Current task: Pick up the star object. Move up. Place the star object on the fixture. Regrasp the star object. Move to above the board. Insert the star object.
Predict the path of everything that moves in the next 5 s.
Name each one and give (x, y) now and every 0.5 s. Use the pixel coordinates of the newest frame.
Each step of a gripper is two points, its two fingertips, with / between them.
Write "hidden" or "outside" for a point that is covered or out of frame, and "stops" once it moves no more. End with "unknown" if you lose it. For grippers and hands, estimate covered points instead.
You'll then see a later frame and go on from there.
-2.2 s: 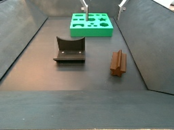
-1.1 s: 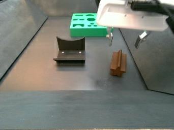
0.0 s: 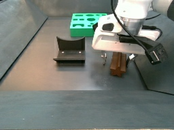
brown star-shaped peg: (119, 63) (118, 63) (118, 63) (119, 59) (121, 50) (124, 39) (129, 24) (121, 20) (110, 18) (98, 18) (88, 15)
gripper: (105, 63)/(125, 65) (111, 63)/(120, 64) (111, 63)/(120, 64) (112, 59)/(121, 60) (113, 51)/(122, 52) (115, 41)/(125, 42) (118, 26)/(130, 27) (113, 22)/(124, 23) (100, 22)/(112, 22) (91, 22)/(102, 22) (80, 15)/(91, 16)

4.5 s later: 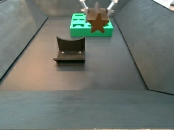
brown star-shaped peg: (98, 18) (88, 15) (78, 13) (71, 16) (70, 28) (70, 40) (69, 44) stops
gripper: (91, 22)/(102, 22) (80, 15)/(91, 16) (71, 13)/(82, 13) (64, 12)/(74, 12) (65, 24)/(75, 24) (66, 41)/(74, 41) (65, 43)/(74, 43) (59, 39)/(78, 39) (56, 25)/(78, 24) (55, 8)/(78, 7) (57, 4)/(79, 2)

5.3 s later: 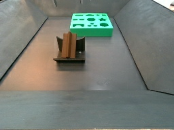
brown star-shaped peg: (69, 45) (69, 45) (69, 45) (69, 45) (69, 45) (69, 45) (69, 45) (69, 45) (69, 45) (67, 42) (58, 26)
gripper: (57, 5)/(79, 3) (57, 6)/(80, 3) (57, 5)/(81, 3) (57, 4)/(81, 3) (57, 3)/(81, 2) (59, 14)/(83, 12) (61, 31)/(83, 28) (62, 42)/(82, 40) (62, 44)/(81, 43) (64, 40)/(73, 40) (55, 26)/(65, 25)

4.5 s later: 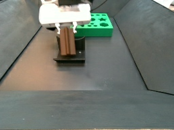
brown star-shaped peg: (67, 42) (58, 26) (49, 11) (43, 0) hidden hidden hidden hidden (108, 0) (108, 0) (107, 1)
gripper: (64, 40)/(73, 40) (55, 26)/(65, 25) (45, 8)/(57, 8) outside outside outside outside outside outside outside outside

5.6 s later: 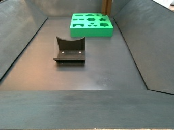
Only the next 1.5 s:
brown star-shaped peg: (107, 5) (104, 8) (103, 10) (103, 11)
gripper: (105, 1)/(111, 2) (102, 4)/(108, 5) (101, 7)/(106, 8) (102, 8)/(107, 9)

